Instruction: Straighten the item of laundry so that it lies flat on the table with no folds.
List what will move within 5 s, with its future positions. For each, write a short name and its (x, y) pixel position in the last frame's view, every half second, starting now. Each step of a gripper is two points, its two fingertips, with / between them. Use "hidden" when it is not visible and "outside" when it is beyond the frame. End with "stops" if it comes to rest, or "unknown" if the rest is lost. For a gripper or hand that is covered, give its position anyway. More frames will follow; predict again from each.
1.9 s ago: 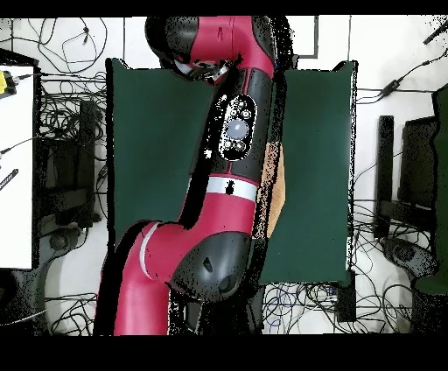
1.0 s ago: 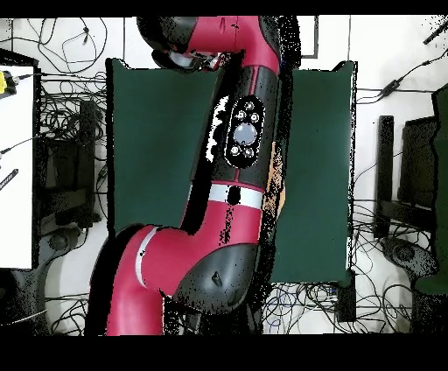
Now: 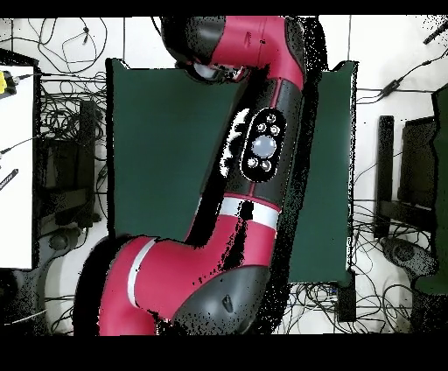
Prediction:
gripper: (224, 66)/(238, 74) (238, 71)/(251, 78) (237, 77)/(251, 84) (235, 79)/(249, 86) (238, 82)/(252, 89) (250, 89)/(264, 95) (262, 89)/(275, 96) (271, 91)/(284, 98) (270, 105)/(283, 112) (269, 109)/(282, 115) (268, 109)/(280, 115)

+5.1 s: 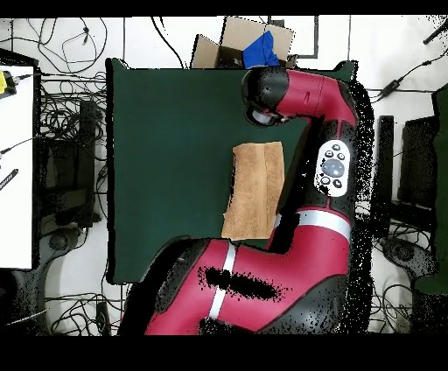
gripper: (268, 110)/(280, 116) (268, 119)/(280, 125) (268, 125)/(280, 130) (267, 128)/(279, 132) (266, 133)/(279, 138) (264, 139)/(276, 143) (263, 139)/(275, 144) (263, 139)/(275, 144) (264, 140)/(274, 143) (268, 142)/(268, 142) (268, 142)/(268, 142)

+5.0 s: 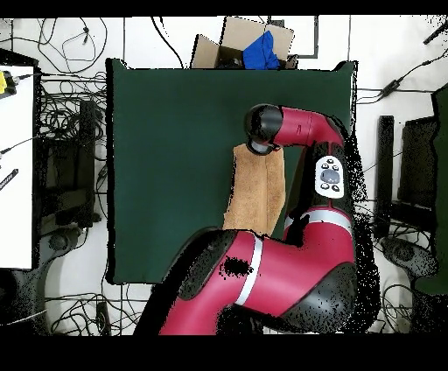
gripper: (268, 142)/(268, 142) (267, 140)/(279, 144) (267, 140)/(279, 144) (267, 140)/(279, 144) (267, 140)/(279, 144) (268, 140)/(279, 144) (268, 139)/(279, 144) (270, 135)/(282, 139) (272, 131)/(284, 135) (275, 135)/(287, 139) (277, 138)/(289, 143)

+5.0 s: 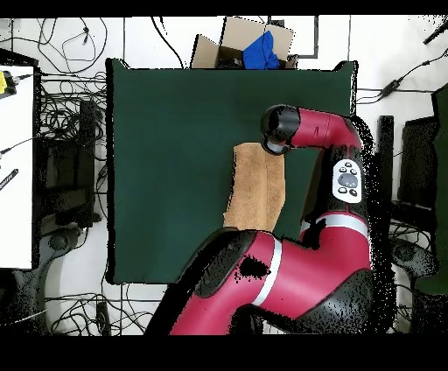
gripper: (277, 138)/(289, 143) (278, 138)/(289, 143) (277, 138)/(289, 143) (277, 138)/(289, 143) (277, 138)/(289, 143) (277, 138)/(288, 143) (277, 137)/(288, 143) (277, 137)/(288, 143) (277, 137)/(288, 143) (277, 138)/(287, 143) (277, 138)/(277, 138)

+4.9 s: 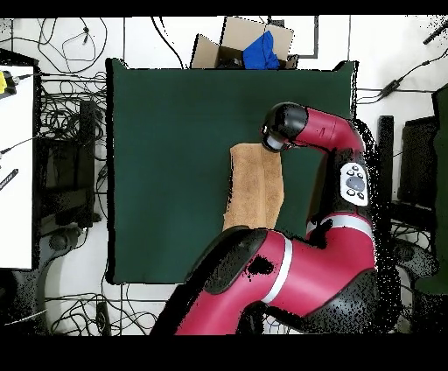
gripper: (277, 138)/(277, 138) (277, 138)/(277, 138) (277, 138)/(277, 138) (277, 137)/(283, 140) stops

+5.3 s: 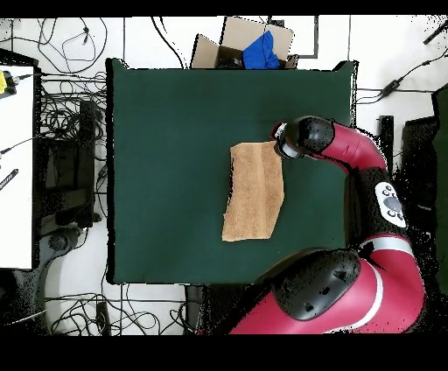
tan towel: (253, 191) (253, 191) (253, 191) (252, 192) (246, 196) stops
gripper: (276, 135)/(286, 142) (276, 135)/(286, 142) (273, 135)/(284, 142) (260, 134)/(271, 140) (242, 138)/(253, 143) (235, 146)/(246, 150) (240, 147)/(252, 150) (242, 147)/(254, 150) (241, 149)/(253, 152) stops

